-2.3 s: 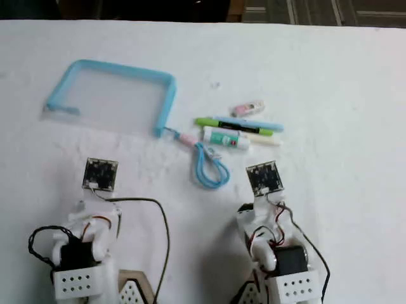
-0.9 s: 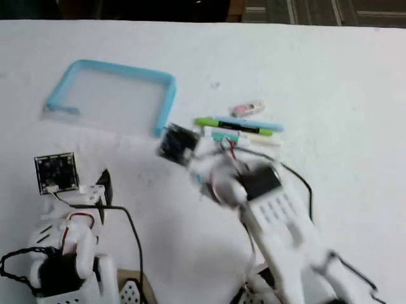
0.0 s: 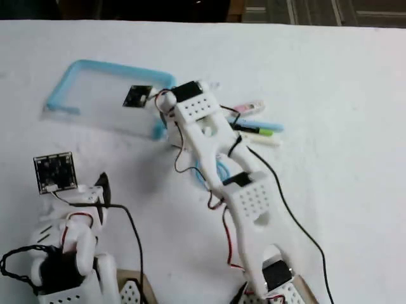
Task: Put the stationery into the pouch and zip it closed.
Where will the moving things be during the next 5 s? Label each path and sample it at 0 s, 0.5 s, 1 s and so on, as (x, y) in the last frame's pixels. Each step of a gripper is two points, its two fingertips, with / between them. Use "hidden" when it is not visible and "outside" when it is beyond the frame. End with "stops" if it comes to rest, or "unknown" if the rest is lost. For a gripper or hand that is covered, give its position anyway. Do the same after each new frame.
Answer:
translucent pouch with blue trim: (110, 99) (110, 99) (109, 106) (108, 114) (118, 113) (127, 112) (127, 112) (127, 113) (129, 113) (131, 113) (161, 124)
left gripper: (104, 172)/(95, 181) (105, 174)/(95, 182) (90, 160)/(70, 172) (70, 143)/(38, 159) (106, 143)/(86, 146) (138, 143)/(126, 136) (142, 138)/(132, 132) (141, 131)/(133, 129) (123, 129)/(114, 127) (105, 127)/(96, 126) (105, 99)/(67, 117)
right gripper: (179, 143)/(189, 127) (181, 140)/(186, 133) (161, 130)/(166, 124) (136, 117)/(141, 111) (141, 119)/(145, 113) (143, 119)/(148, 114) (140, 117)/(145, 112) (140, 117)/(144, 111) (145, 109)/(150, 103) (151, 101)/(156, 95) (160, 83)/(166, 78)

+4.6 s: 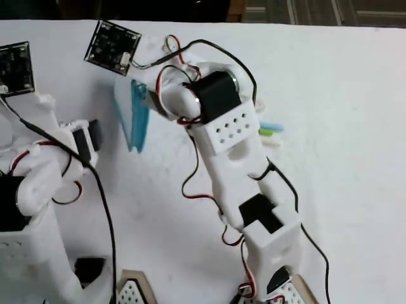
translucent pouch with blue trim: (132, 113) (168, 127) (130, 123) (113, 122) (108, 121) (108, 120) (105, 120) (100, 123) (108, 119) (112, 119) (108, 117)
left gripper: (101, 127)/(92, 125) (105, 92)/(60, 115) (82, 87)/(30, 110) (49, 87)/(16, 103) (49, 78)/(23, 91) (61, 82)/(46, 78) (61, 82)/(55, 76) (56, 92)/(53, 88) (67, 104)/(64, 98) (72, 109)/(70, 103) (66, 108)/(64, 102)
right gripper: (152, 99)/(157, 94) (162, 79)/(168, 73) (145, 98)/(150, 92) (129, 119)/(133, 114) (125, 123)/(129, 118) (125, 123)/(129, 118) (125, 123)/(129, 118) (150, 98)/(154, 92) (185, 74)/(189, 68) (212, 66)/(216, 60) (221, 73)/(232, 60)

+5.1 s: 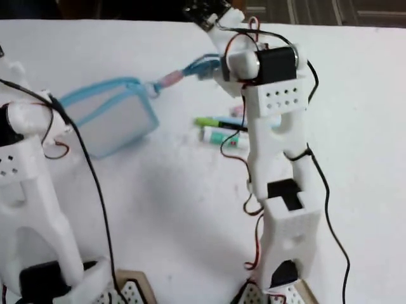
green and white glue stick: (226, 139) (226, 139) (226, 139) hidden hidden hidden hidden (256, 141) (174, 76) (114, 56) hidden
left gripper: (65, 108)/(62, 101) (65, 102)/(62, 96) stops
right gripper: (222, 75)/(235, 60) (229, 120)/(244, 103) (229, 143)/(240, 124) (228, 140)/(237, 124) (228, 137)/(234, 125) (235, 135)/(241, 126) (253, 152)/(265, 145) (243, 136)/(263, 128) (162, 72)/(185, 72) (100, 54)/(123, 50) (94, 74)/(127, 66)

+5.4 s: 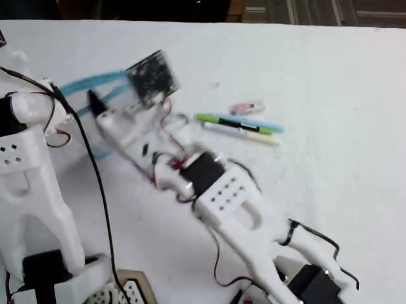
light blue pen: (249, 122) (249, 122) (248, 123) (245, 125) (241, 123) (226, 110) (213, 89) (204, 62) (167, 34) (107, 32) (111, 48)
green and black marker: (235, 124) (235, 124) (235, 125) (234, 126) (234, 126) (229, 124) (217, 141) (204, 168) stops
white and cream pen: (242, 133) (242, 133) (242, 133) (241, 133) (238, 135) (227, 123) (216, 105) (203, 102) (174, 170) (161, 175) (176, 191)
right gripper: (89, 90)/(130, 79) (221, 84)/(246, 77) (227, 140)/(241, 117) (224, 135)/(233, 117) (224, 128)/(231, 117) (217, 112)/(224, 103) (209, 90)/(217, 83) (198, 61)/(207, 56) (157, 31)/(174, 25) (96, 23)/(115, 16) (100, 43)/(118, 37)

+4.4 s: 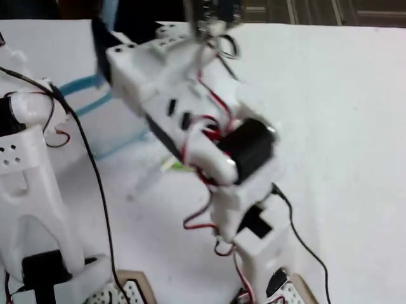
light blue pen: (106, 29) (110, 45) (114, 61) hidden (131, 119) stops
white and cream pen: (159, 172) (173, 187) (187, 203) (187, 203) (187, 203) (187, 203) (187, 203) (187, 203) hidden hidden hidden
right gripper: (95, 19)/(114, 11) (100, 39)/(117, 33) (104, 59)/(121, 54) (96, 70)/(126, 58) (186, 32)/(219, 29) (185, 101)/(208, 91) (184, 170)/(197, 154) (180, 223)/(185, 205) (167, 217)/(171, 209) (166, 155)/(174, 151) (164, 94)/(177, 92)

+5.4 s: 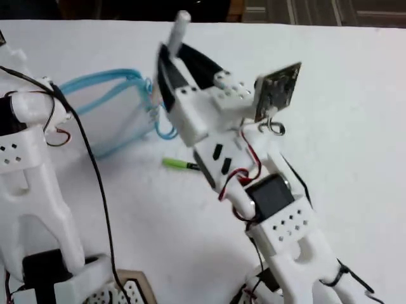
green and black marker: (204, 168) (204, 168) (204, 168) (204, 168) (204, 168) (205, 166) (217, 159) (240, 161) (243, 165) stops
white and cream pen: (168, 58) (124, 47) hidden hidden hidden hidden hidden hidden hidden hidden hidden
right gripper: (162, 44)/(180, 46) (117, 29)/(134, 29) (94, 36)/(123, 31) (115, 60)/(154, 50) (202, 110)/(223, 97) (216, 172)/(225, 154) (227, 170)/(232, 159) (249, 170)/(254, 158) (235, 170)/(245, 155) (222, 159)/(236, 145) (226, 157)/(237, 148)

